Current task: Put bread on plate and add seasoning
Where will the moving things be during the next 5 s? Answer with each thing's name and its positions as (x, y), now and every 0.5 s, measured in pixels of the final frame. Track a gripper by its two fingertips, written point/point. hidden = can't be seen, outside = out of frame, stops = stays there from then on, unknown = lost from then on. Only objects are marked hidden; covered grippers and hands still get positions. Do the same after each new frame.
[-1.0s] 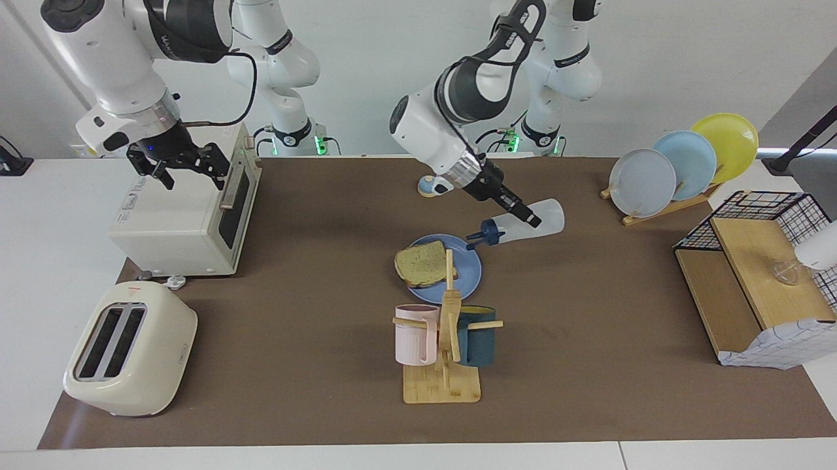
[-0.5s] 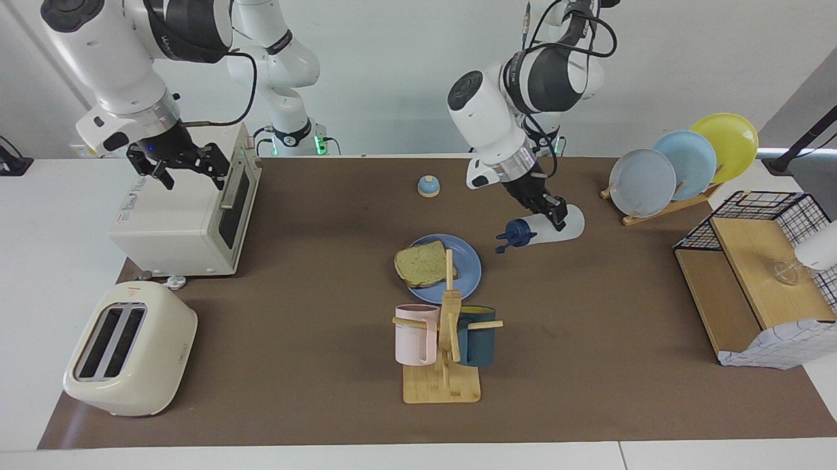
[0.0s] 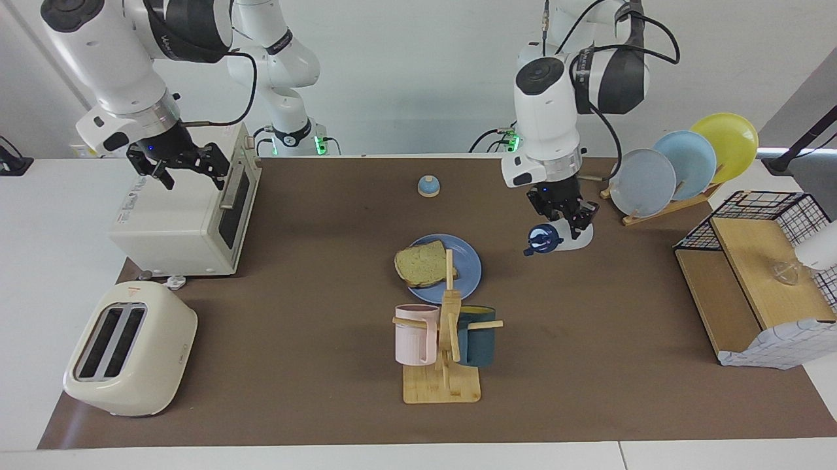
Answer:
translucent seasoning bottle with blue cap: (560, 236) (562, 247) (562, 257) (563, 260) (559, 274) (563, 286) (562, 291) stops
robot's left gripper: (559, 229)/(577, 236) (565, 243)/(585, 248) (554, 256)/(573, 259) (554, 262)/(572, 264) (548, 278)/(566, 281) (553, 291)/(570, 293) (552, 296)/(569, 298) (557, 298)/(572, 299) (551, 295)/(580, 298) (547, 291)/(584, 295) (543, 280)/(579, 285)

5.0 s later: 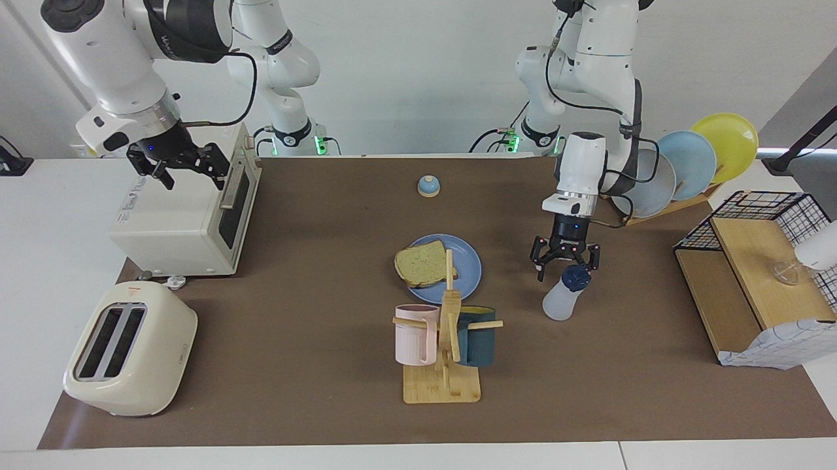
robot's left gripper: (543, 281)/(580, 285) (533, 259)/(569, 265) (498, 249)/(531, 256) (471, 238)/(505, 246) (480, 228)/(517, 233) (518, 207)/(560, 205) (584, 194)/(628, 192) (616, 173)/(662, 173) (611, 158)/(656, 160) (609, 178)/(652, 179) (623, 173)/(669, 173)

